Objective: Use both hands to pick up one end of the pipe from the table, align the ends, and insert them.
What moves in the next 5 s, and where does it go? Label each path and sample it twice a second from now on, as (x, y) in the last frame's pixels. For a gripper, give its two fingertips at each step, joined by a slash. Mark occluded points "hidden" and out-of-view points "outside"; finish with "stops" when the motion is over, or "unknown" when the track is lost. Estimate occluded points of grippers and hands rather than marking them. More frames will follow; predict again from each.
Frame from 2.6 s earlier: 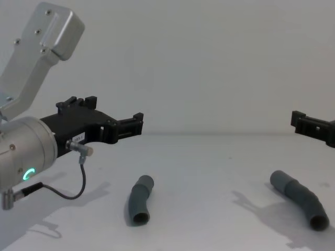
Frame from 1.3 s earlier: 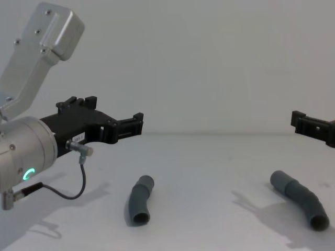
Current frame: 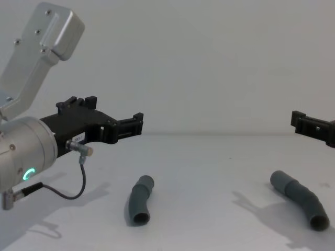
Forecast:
left gripper: (140, 121)/(92, 103) (143, 125)/(95, 109) (145, 131)/(96, 117) (143, 145)/(92, 134) (144, 154)/(91, 146) (147, 156)/(96, 150) (150, 159)/(101, 155) (161, 172)/(113, 166) (165, 179)/(119, 174) (167, 185)/(123, 178) (169, 190)/(126, 183)

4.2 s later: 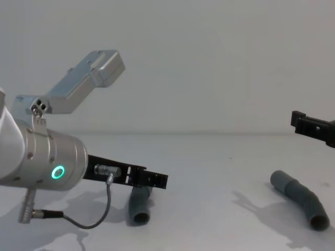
left gripper: (166, 182)/(121, 175) (169, 188)/(125, 180) (170, 191)/(127, 184) (172, 194)/(129, 187) (170, 197)/(129, 189) (160, 196)/(137, 191) (158, 195)/(139, 191) (157, 195)/(141, 192) stops
right gripper: (294, 119)/(334, 104) (294, 119)/(334, 104) (294, 119)/(334, 104) (294, 119)/(334, 104) (294, 119)/(334, 104) (294, 119)/(334, 104) (294, 120)/(334, 105) (294, 122)/(334, 107) (295, 129)/(334, 115) (299, 163)/(334, 154) (297, 182)/(334, 175)

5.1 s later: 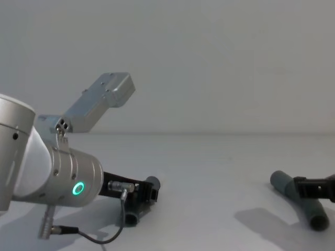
right gripper: (296, 185)/(334, 178) (292, 191)/(328, 184) (288, 194)/(323, 186) (284, 198)/(320, 189) (280, 200)/(317, 191) (277, 201)/(314, 191) (276, 201)/(314, 192) (278, 202)/(314, 193) (288, 201)/(310, 194) (296, 200)/(307, 195) (296, 199)/(306, 194)

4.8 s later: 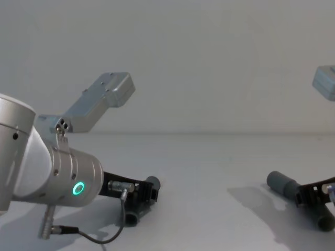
gray hose with white connector: (140, 200) (141, 199) (144, 196) (158, 178) (169, 165) (175, 160) (182, 156) (188, 153) (190, 149) (185, 142) (183, 140)
gray hose with open socket: (303, 199) (302, 197) (300, 192) (295, 172) (297, 164) (302, 163) (307, 162) (311, 160) (313, 157) stops
left gripper: (155, 195)/(143, 192) (156, 194)/(144, 191) (159, 192)/(146, 189) (174, 176)/(161, 172) (186, 166)/(172, 159) (192, 162)/(180, 154) (199, 160)/(187, 151) (205, 158)/(195, 148) (208, 154)/(197, 144) (203, 148)/(193, 139) (201, 146)/(191, 137)
right gripper: (297, 199)/(306, 195) (296, 198)/(306, 194) (294, 194)/(304, 189) (290, 174)/(303, 169) (294, 169)/(308, 161) (302, 172)/(313, 160) (310, 173)/(318, 159) (317, 174)/(324, 157) (320, 171)/(326, 154) stops

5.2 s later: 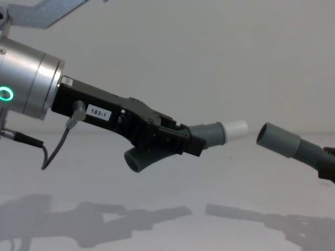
gray hose with white connector: (185, 142) (187, 145) (188, 144) (192, 147) (195, 148) (197, 148) (200, 149) (200, 150) (194, 151) (182, 154) (168, 154)
gray hose with open socket: (314, 158) (316, 155) (316, 159) (312, 161) (313, 160) (315, 156) (317, 154) (316, 163) (313, 167) stops
left gripper: (202, 149)/(192, 139) (204, 152)/(194, 142) (204, 151)/(195, 143) (208, 154)/(198, 145) (210, 155)/(201, 146) (211, 154)/(202, 145) (215, 154)/(205, 146) (215, 156)/(205, 147) (208, 157)/(199, 148) (196, 160)/(188, 151) (183, 161)/(176, 152)
right gripper: (320, 172)/(326, 154) (322, 172)/(327, 151) (322, 177)/(327, 154) (318, 178)/(322, 155) (318, 176)/(322, 153) (321, 175)/(325, 150) (323, 174)/(327, 149) (321, 180)/(325, 155) (318, 184)/(322, 158) stops

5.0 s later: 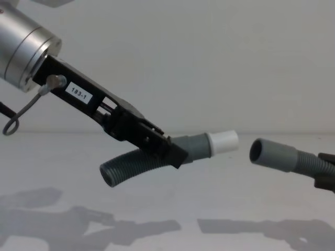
gray hose with white connector: (168, 154) (170, 157) (176, 159) (177, 159) (177, 158) (177, 158) (178, 156) stops
gray hose with open socket: (311, 166) (308, 159) (305, 153) (306, 154) (306, 153) (307, 152) (308, 152) (305, 151) (302, 151) (302, 151) (303, 147)
left gripper: (183, 161)/(176, 152) (184, 164)/(178, 154) (191, 166)/(183, 157) (192, 166)/(185, 156) (191, 165)/(184, 156) stops
right gripper: (316, 183)/(320, 157) (313, 175)/(318, 151) (308, 167)/(314, 144) (309, 168)/(315, 145) (309, 167)/(315, 144) (310, 165)/(316, 142) (311, 165)/(317, 142) (307, 164)/(313, 141) (304, 164)/(310, 141) (304, 164)/(310, 141) (304, 160)/(310, 138)

